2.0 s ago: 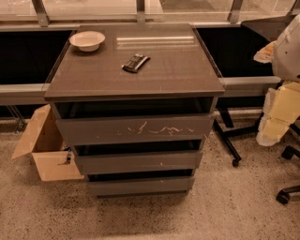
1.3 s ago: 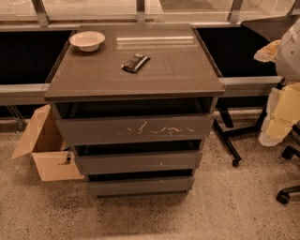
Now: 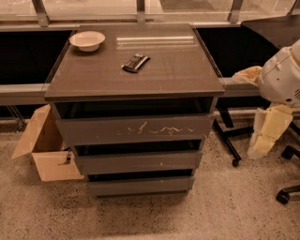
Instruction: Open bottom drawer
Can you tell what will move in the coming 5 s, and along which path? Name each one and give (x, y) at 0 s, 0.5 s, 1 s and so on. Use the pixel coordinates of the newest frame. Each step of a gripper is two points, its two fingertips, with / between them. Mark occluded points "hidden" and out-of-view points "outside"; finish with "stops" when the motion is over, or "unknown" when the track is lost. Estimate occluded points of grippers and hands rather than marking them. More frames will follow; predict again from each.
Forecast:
robot gripper: (233, 78)/(252, 157) (222, 94)/(240, 168) (210, 110)/(228, 180) (201, 125)/(217, 191) (196, 136)/(210, 198) (195, 143)/(208, 204) (192, 154)/(206, 211) (188, 165)/(203, 219) (183, 172)/(199, 224) (180, 175)/(194, 224) (176, 178)/(190, 224)

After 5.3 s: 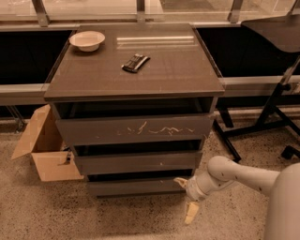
robot gripper: (174, 180)/(187, 224) (171, 181)/(184, 224) (169, 181)/(181, 223) (169, 181)/(180, 222) (170, 180)/(181, 222) (170, 178)/(181, 219) (169, 173)/(180, 213) (168, 171)/(176, 209) (167, 170)/(173, 207) (166, 171)/(171, 205) (165, 176)/(166, 199)

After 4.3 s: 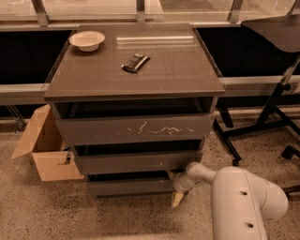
grey bottom drawer: (140, 183) (140, 184) (140, 186) (140, 188) (140, 189) (140, 189) (140, 189) (140, 189) (140, 189) (140, 190) (140, 194)
robot gripper: (166, 170)/(173, 207) (165, 175)/(168, 201) (164, 180)/(165, 196) (163, 185)/(164, 194) (163, 186)/(165, 195) (163, 186)/(165, 197) (163, 184)/(167, 203) (163, 175)/(171, 212) (161, 182)/(169, 214) (160, 188)/(167, 216) (160, 197)/(165, 216)

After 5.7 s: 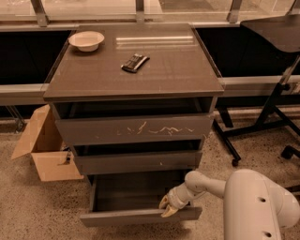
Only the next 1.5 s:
robot gripper: (159, 208)/(162, 216) (159, 205)/(161, 214) (157, 199)/(162, 217) (155, 195)/(163, 220)

